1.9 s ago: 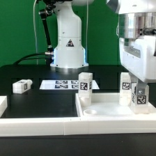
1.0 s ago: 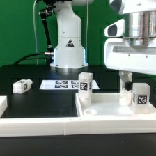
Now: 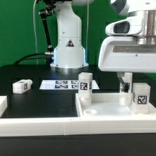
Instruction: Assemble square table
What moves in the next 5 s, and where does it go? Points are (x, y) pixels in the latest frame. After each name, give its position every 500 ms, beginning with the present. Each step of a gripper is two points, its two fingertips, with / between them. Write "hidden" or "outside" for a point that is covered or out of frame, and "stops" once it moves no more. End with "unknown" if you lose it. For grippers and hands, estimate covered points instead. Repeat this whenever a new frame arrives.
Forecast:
white square tabletop: (112, 107) (112, 107) (112, 107) (112, 107) (112, 107) (112, 107) (112, 107) (112, 107) (112, 107) (111, 107) (107, 105)
white table leg with tags: (141, 99) (141, 99) (140, 99) (141, 99) (141, 99) (141, 99) (141, 99) (141, 99) (141, 99) (140, 99) (134, 99)
white table leg with tags: (85, 88) (85, 88) (85, 88) (85, 87) (85, 88) (85, 88) (85, 88) (85, 88) (85, 88) (85, 86) (85, 84)
gripper: (129, 92)/outside (137, 93)/(150, 93) (134, 92)/(147, 94) (135, 91)/(143, 95) (136, 91)/(142, 95) (133, 90)/(155, 96) (128, 91)/outside (128, 92)/outside (128, 93)/(155, 93) (135, 93)/(148, 94) (129, 93)/(143, 94)

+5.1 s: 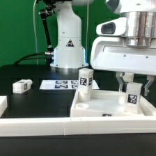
white square tabletop: (107, 105) (105, 105) stops
white table leg with tags: (133, 98) (130, 98) (128, 98) stops
white table leg with tags: (85, 83) (83, 84) (82, 85) stops
white table leg with tags: (126, 87) (124, 87) (123, 86) stops
gripper: (127, 92)/(140, 94) (118, 91)/(131, 94) (111, 82)/(140, 86) (107, 80)/(137, 83) (66, 71)/(95, 73) (55, 71)/(84, 73) (7, 72)/(35, 74) outside/(11, 74) outside/(8, 75) outside/(10, 76) outside/(18, 75)

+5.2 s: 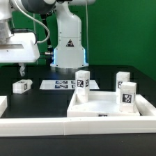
white table leg with tags: (22, 86) (22, 86) (22, 86) (22, 86) (22, 86) (22, 86) (22, 86) (22, 78) (24, 67) (23, 66) (21, 68)
gripper: outside/(18, 76) (3, 76)/(22, 75) (4, 78)/(23, 78) (4, 80)/(23, 80) (8, 81)/(26, 81) (6, 86)/(25, 87) (10, 87)/(23, 87) (13, 87)/(21, 87) (16, 70)/(25, 70) (14, 68)/(24, 67) (15, 64)/(25, 64)

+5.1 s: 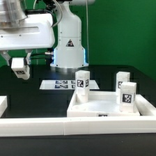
white table leg with tags: (21, 68) (35, 67) (48, 67) (62, 68) (77, 69) (72, 70) (76, 73) (66, 77) (70, 79) (79, 80) (78, 83)
gripper: (14, 65)/(24, 64) (17, 63)/(29, 63) (41, 61)/(53, 61) (51, 60)/(63, 60) (69, 60)/(82, 60) (65, 59)/(78, 59) (71, 62)/(84, 63) (56, 65)/(70, 66) (66, 65)/(79, 65) (70, 69)/(84, 69) (70, 73)/(83, 73)

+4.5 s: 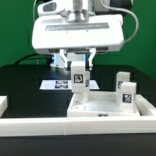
white table leg with tags: (79, 80) (78, 83) (78, 87) (78, 90) (79, 93) (79, 94) stops
gripper: (70, 69)/(84, 69) (70, 73)/(83, 73) (69, 76)/(82, 76) (71, 79)/(84, 79) (72, 84)/(85, 84) (70, 85)/(88, 85) (65, 85)/(93, 86) (61, 83)/(90, 83) (60, 82)/(89, 81) (66, 87)/(95, 83) (66, 88)/(94, 85)

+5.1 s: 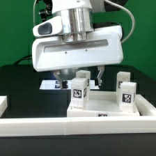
white square tabletop: (103, 105) (103, 105) (103, 105) (104, 105) (104, 105) (106, 104) stops
white table leg with tags: (128, 98) (128, 98) (128, 98) (128, 98) (129, 97) (132, 95) (134, 94) stops
white table leg with tags: (83, 85) (83, 85) (83, 85) (83, 85) (82, 85) (80, 85) stops
white table leg with tags: (123, 86) (123, 86) (123, 86) (123, 86) (122, 86) (118, 85) (117, 84) stops
white table leg with tags: (79, 95) (79, 95) (79, 95) (79, 95) (80, 95) (84, 95) (88, 95) (89, 96) stops
gripper: (65, 89)/(93, 87) (63, 91)/(91, 90) (63, 89)/(91, 89) (72, 89)/(85, 89) (73, 89)/(86, 89) (77, 89)/(86, 90) (80, 89)/(85, 91) (80, 88)/(88, 92) (77, 90)/(99, 91) (80, 91)/(107, 90) (77, 91)/(105, 88)

